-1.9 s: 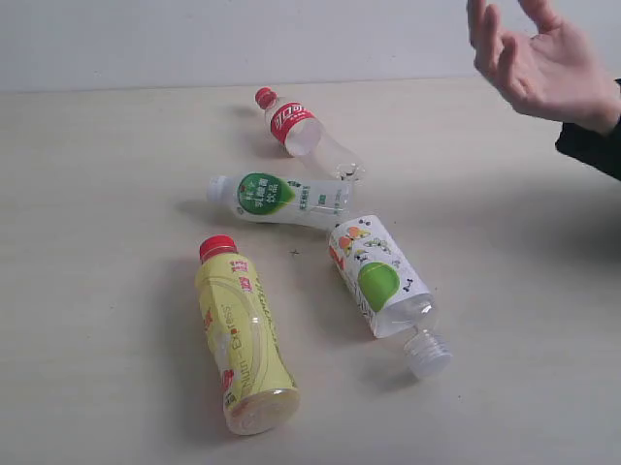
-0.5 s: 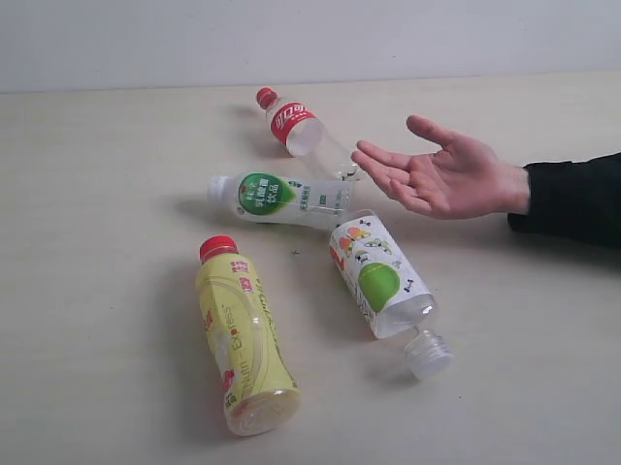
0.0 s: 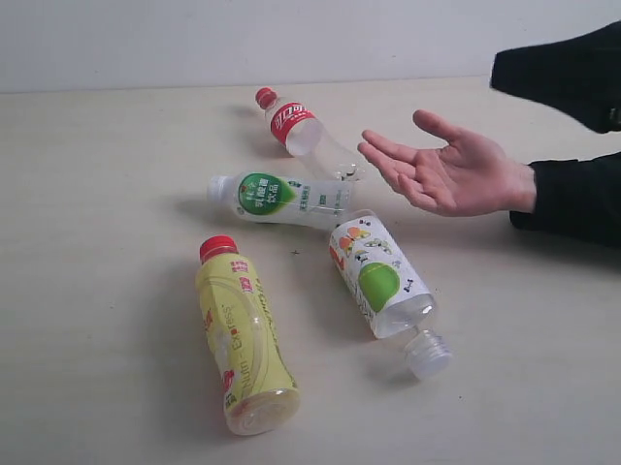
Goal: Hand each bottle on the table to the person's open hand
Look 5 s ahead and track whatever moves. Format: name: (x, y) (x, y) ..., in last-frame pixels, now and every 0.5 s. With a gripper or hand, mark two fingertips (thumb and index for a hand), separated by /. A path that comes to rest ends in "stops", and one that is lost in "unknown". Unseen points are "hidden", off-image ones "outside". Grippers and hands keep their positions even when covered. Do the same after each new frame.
clear bottle with fruit label: (383, 285) (383, 285) (383, 285) (383, 285) (383, 285) (389, 282) (395, 283) (439, 212) (471, 174) (459, 180) (443, 185)
person's hand: (414, 116)/(363, 134) (416, 115)/(365, 131) (418, 114)/(367, 128) (419, 113)/(369, 127) (422, 109)/(369, 127) (422, 108)/(371, 125) (421, 108)/(371, 124) (421, 114)/(376, 133) (420, 119)/(372, 142) (424, 123)/(371, 148) (429, 122)/(374, 148)
robot's right gripper: (512, 49)/(512, 49) (378, 151)/(378, 151) (561, 75)/(571, 70) (442, 236)/(488, 222) (370, 283)/(443, 250) (363, 308)/(428, 272) (375, 309)/(421, 283) (394, 282)/(447, 255) (455, 180)/(526, 154) (430, 205)/(490, 183) (420, 206)/(477, 186)

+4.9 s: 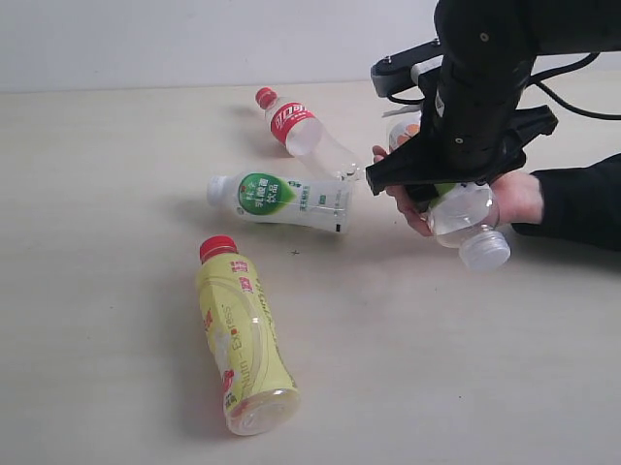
person's hand: (429, 122)/(374, 148) (431, 120)/(374, 148) (442, 114)/(374, 146) (450, 108)/(375, 144) outside outside (519, 3)/(473, 51) (455, 64)/(413, 98) (432, 90)/(376, 129) (427, 108)/(371, 137) (419, 126)/(361, 165)
robot's right gripper: (420, 206)/(478, 186) (418, 206)/(478, 185) (411, 207)/(487, 179) (442, 81)/(500, 62) (320, 147)/(321, 146) (310, 322)/(311, 321) (313, 373)/(314, 373) (319, 432)/(320, 431) (299, 333)/(299, 332) (470, 184)/(471, 184) (314, 346)/(348, 328)

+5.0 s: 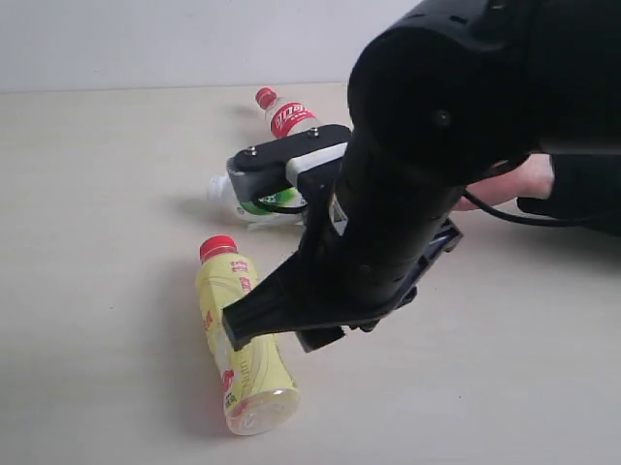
yellow bottle with red cap: (244, 337) (244, 337) (245, 337) (250, 337) (256, 336) (256, 331) (311, 219) (468, 137) (466, 160) (447, 177) (447, 174)
person's hand: (419, 126)/(361, 165) (418, 129)/(356, 172) (417, 131)/(351, 178) (417, 131)/(352, 178) (417, 131)/(353, 178) (417, 131)/(354, 178) (420, 132)/(356, 177) (420, 133)/(359, 176) (425, 132)/(365, 170) stops
robot's right gripper: (314, 346)/(348, 328) (202, 342)/(276, 305) (194, 331)/(275, 292) (212, 345)/(287, 308) (224, 358)/(296, 321) (233, 364)/(292, 332) (221, 285)/(294, 247) (424, 155)/(505, 123) (423, 191)/(483, 165) (424, 203)/(480, 181) (418, 197)/(473, 176)

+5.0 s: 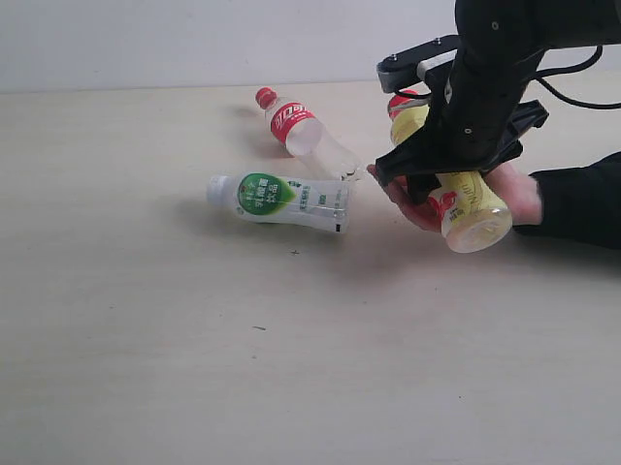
yellow bottle with red cap: (447, 174) (445, 185) (439, 184) (440, 184) (456, 159) (472, 135) (481, 120) hidden hidden hidden hidden
person's hand: (429, 131)/(368, 168) (429, 136)/(367, 175) (429, 136)/(371, 171) (429, 134)/(373, 167) (445, 103)/(389, 139) (461, 73)/(405, 111) (471, 55)/(415, 95) outside outside outside (443, 85)/(383, 129)
robot's right gripper: (418, 197)/(473, 176) (418, 208)/(472, 186) (410, 211)/(476, 185) (404, 213)/(478, 183) (410, 159)/(492, 126) (547, 86)/(571, 77) outside outside outside outside outside

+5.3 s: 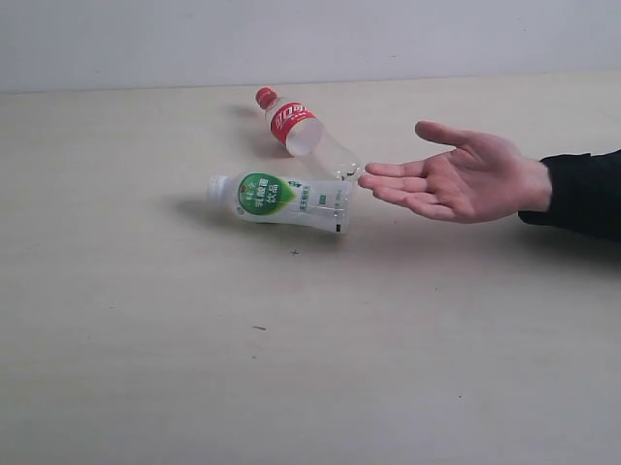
robot's left gripper: outside outside outside outside outside outside outside outside (193, 169)/(193, 170) (255, 156)/(252, 174) (271, 149)/(265, 199)

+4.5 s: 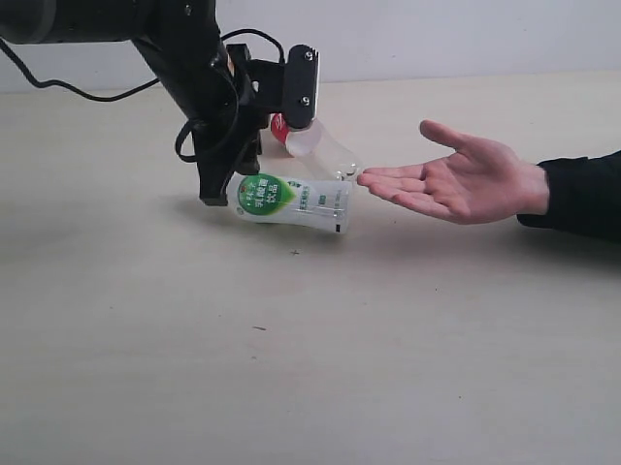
white bottle with green label: (283, 201) (283, 201) (283, 201) (283, 201) (283, 202) (276, 197) (254, 137) (248, 34) (315, 49) (445, 139) (456, 189)
person's hand: (420, 125)/(363, 171) (420, 126)/(363, 172) (419, 127)/(363, 173) (419, 128)/(363, 174) (418, 130)/(363, 174) (418, 130)/(363, 174) (418, 130)/(363, 174) (418, 130)/(363, 175) (420, 131)/(363, 176) (427, 136)/(364, 183) (443, 146)/(371, 195)
robot's left gripper: (255, 156)/(252, 174) (271, 149)/(265, 199) (277, 153)/(271, 211) (282, 164)/(276, 221) (282, 181)/(274, 236) (278, 194)/(270, 241) (255, 151)/(248, 203) outside/(228, 38) (296, 27)/(299, 109) (464, 96)/(412, 154) (481, 145)/(422, 182)

